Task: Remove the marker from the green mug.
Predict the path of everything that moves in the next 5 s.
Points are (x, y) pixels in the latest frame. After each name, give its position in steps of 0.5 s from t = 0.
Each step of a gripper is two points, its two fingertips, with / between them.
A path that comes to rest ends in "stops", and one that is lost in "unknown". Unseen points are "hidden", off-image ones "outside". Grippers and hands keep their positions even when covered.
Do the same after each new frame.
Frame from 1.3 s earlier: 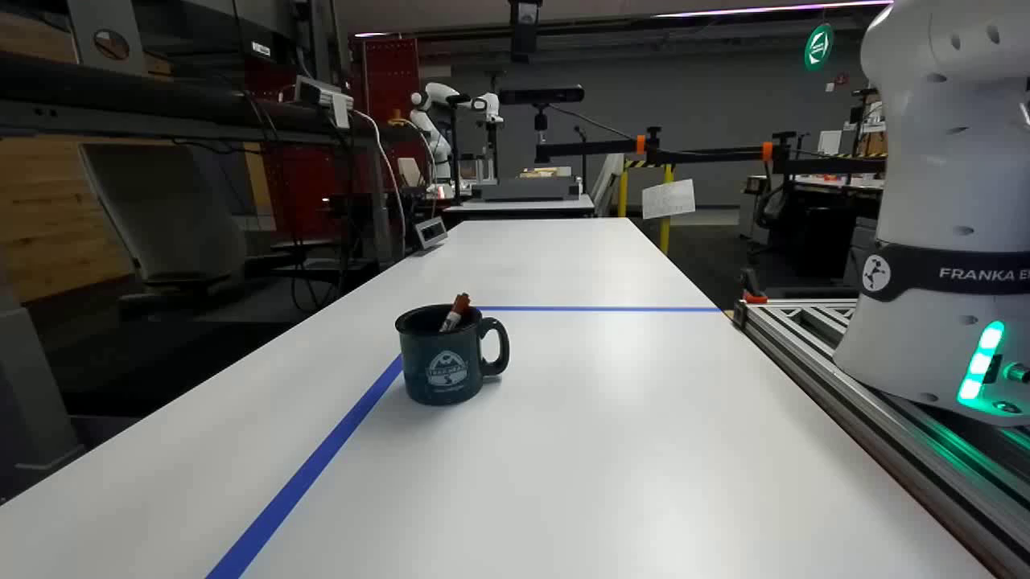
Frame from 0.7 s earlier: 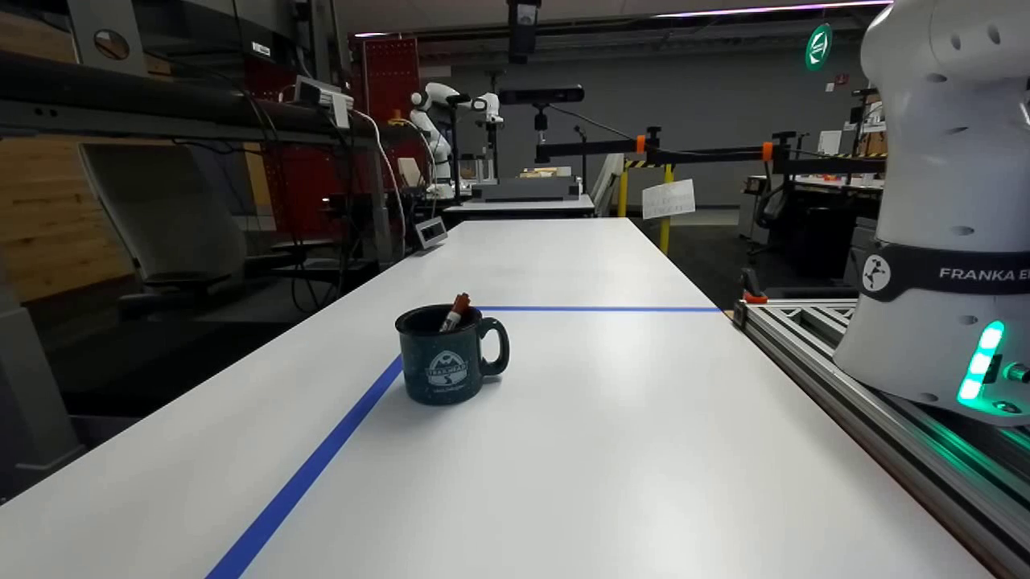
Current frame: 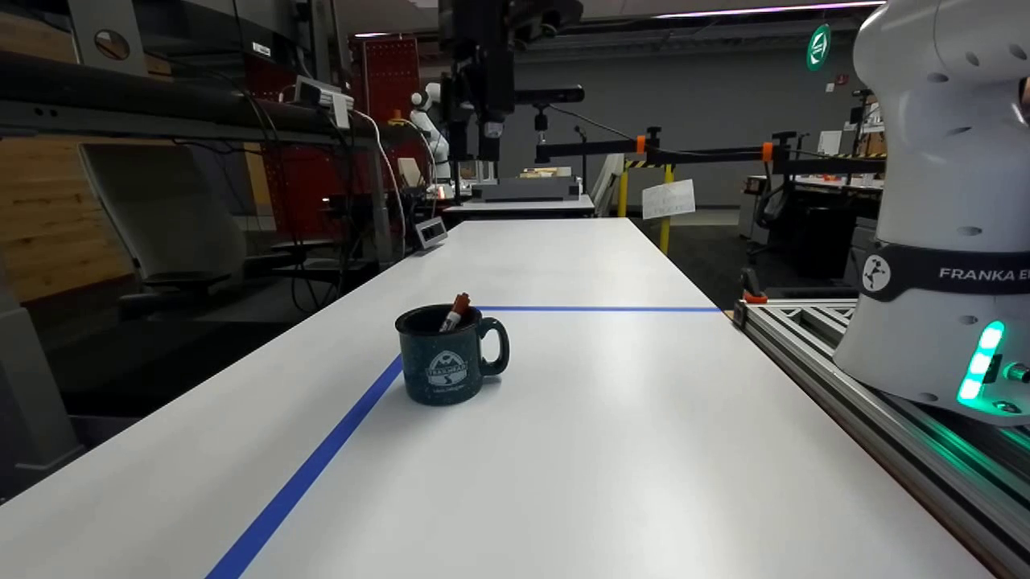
gripper: (458, 162)/(488, 164) (432, 220)/(468, 225) (432, 246)/(462, 260) (433, 251)/(463, 265) (437, 254)/(467, 268) (451, 274)/(469, 282) (441, 285)/(457, 293) (435, 295)/(447, 301) (443, 300)/(455, 305) (447, 314)/(460, 319) (452, 318)/(459, 321)

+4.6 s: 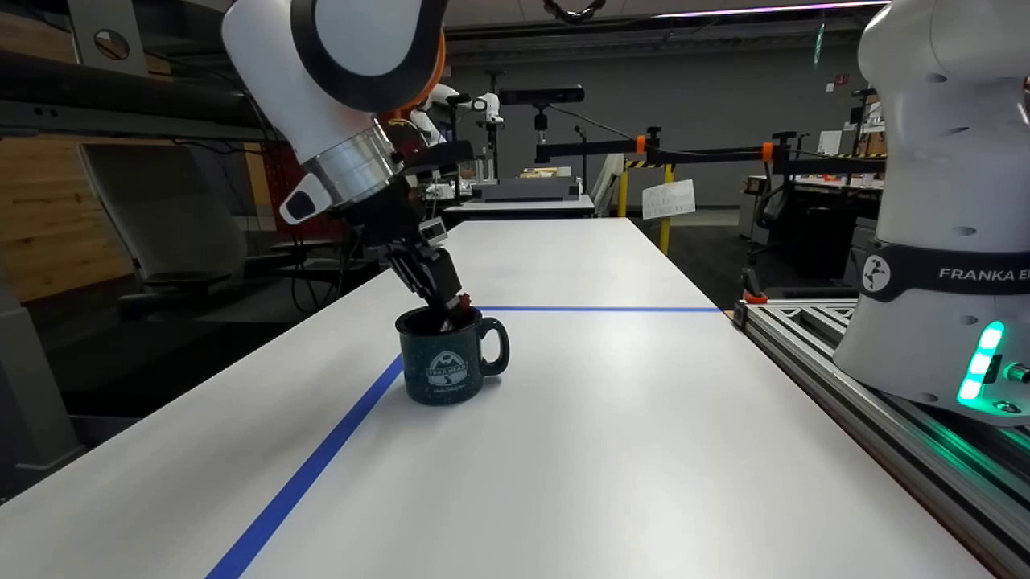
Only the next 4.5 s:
brown-capped white marker: (439, 336) (435, 335) (437, 296) (478, 294) (460, 372) (445, 430) (439, 433) stops
gripper: (447, 315)/(461, 320) (449, 318)/(456, 321) (447, 271)/(456, 273) (490, 269)/(502, 271) (464, 348)/(478, 353) (457, 407)/(473, 413) (406, 390)/(461, 409) (391, 322)/(448, 349) (414, 247)/(440, 271) (435, 242)/(449, 268)

